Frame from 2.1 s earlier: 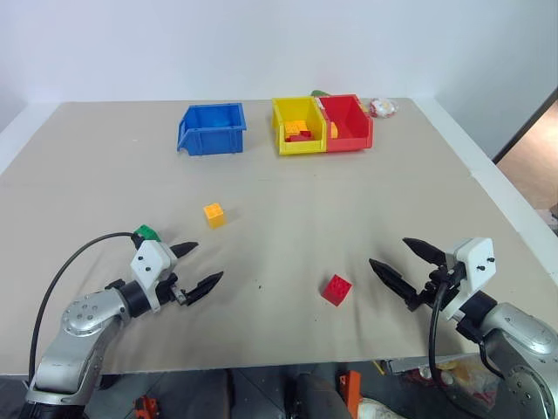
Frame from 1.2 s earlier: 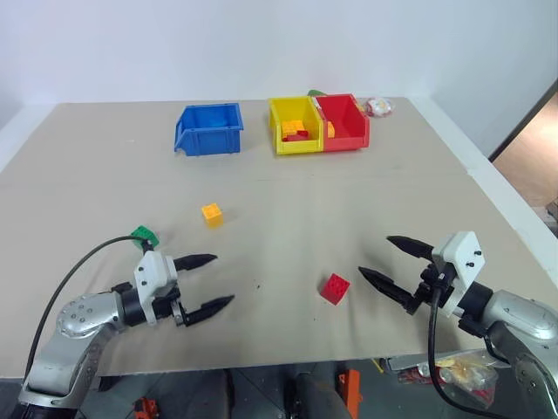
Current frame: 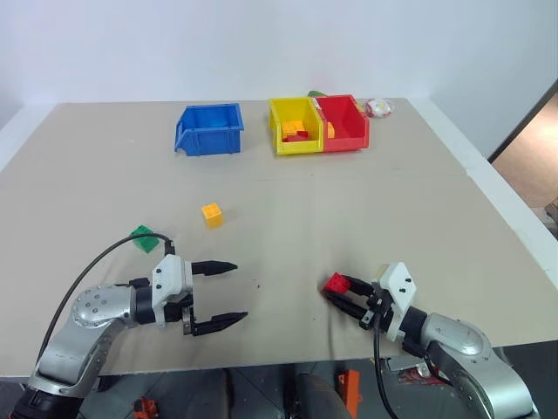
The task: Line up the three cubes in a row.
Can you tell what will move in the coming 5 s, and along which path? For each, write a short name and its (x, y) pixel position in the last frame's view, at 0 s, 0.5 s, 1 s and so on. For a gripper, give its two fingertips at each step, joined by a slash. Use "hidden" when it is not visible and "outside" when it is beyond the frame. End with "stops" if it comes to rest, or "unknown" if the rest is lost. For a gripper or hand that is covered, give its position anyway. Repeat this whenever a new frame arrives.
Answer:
red cube: (336, 287) (319, 240) (297, 259) stops
green cube: (145, 239) (139, 240) (135, 243) (135, 243) (135, 243) (134, 243) (132, 242) (133, 239) (175, 246) (246, 259) (255, 262)
left gripper: (238, 267)/(248, 312) (240, 267)/(251, 312) (237, 261)/(252, 305) (225, 251)/(244, 290) (185, 230)/(215, 260) (115, 217)/(157, 229) (112, 229)/(144, 237) (122, 234)/(143, 242) (168, 239)/(184, 253) (243, 249)/(253, 269) (252, 252)/(261, 271)
right gripper: (338, 276)/(321, 291) (314, 229)/(307, 251) (292, 247)/(292, 270) (291, 240)/(291, 265) (284, 203)/(286, 244) (275, 207)/(271, 249) (281, 207)/(275, 249) (286, 206)/(279, 248) (293, 216)/(290, 259) (305, 232)/(307, 279) (310, 235)/(312, 282)

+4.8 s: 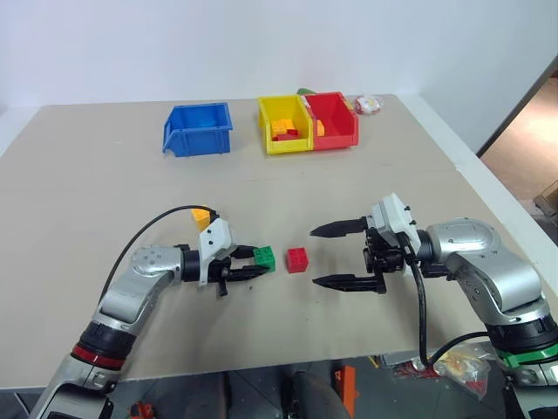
green cube: (264, 259) (247, 266) stops
yellow cube: (204, 216) (204, 216) (204, 216) (204, 216) (204, 216) (204, 216) (204, 216) (204, 216) (203, 216) (201, 218) (196, 239)
left gripper: (261, 250)/(270, 268) (245, 255)/(252, 275) (241, 254)/(249, 275) (212, 234)/(227, 256) (184, 214)/(205, 236) (186, 202)/(206, 225) (192, 196)/(210, 221) (199, 189)/(214, 216) (199, 202)/(216, 222) (199, 213)/(216, 226) (201, 233)/(212, 249)
right gripper: (310, 234)/(312, 280) (310, 236)/(312, 283) (309, 234)/(312, 280) (308, 226)/(309, 271) (306, 218)/(307, 263) (303, 209)/(299, 250) (303, 203)/(297, 242) (303, 197)/(294, 234) (307, 200)/(298, 236) stops

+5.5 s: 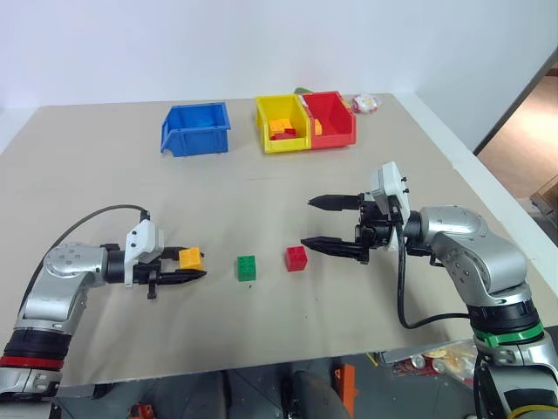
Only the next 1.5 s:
yellow cube: (191, 260) (190, 274) (189, 277) (188, 278)
left gripper: (202, 254)/(208, 272) (201, 267)/(204, 286) (205, 264)/(206, 296) (185, 232)/(191, 268)
right gripper: (307, 203)/(300, 241) (308, 203)/(301, 243) (308, 203)/(302, 243) (308, 224)/(313, 271)

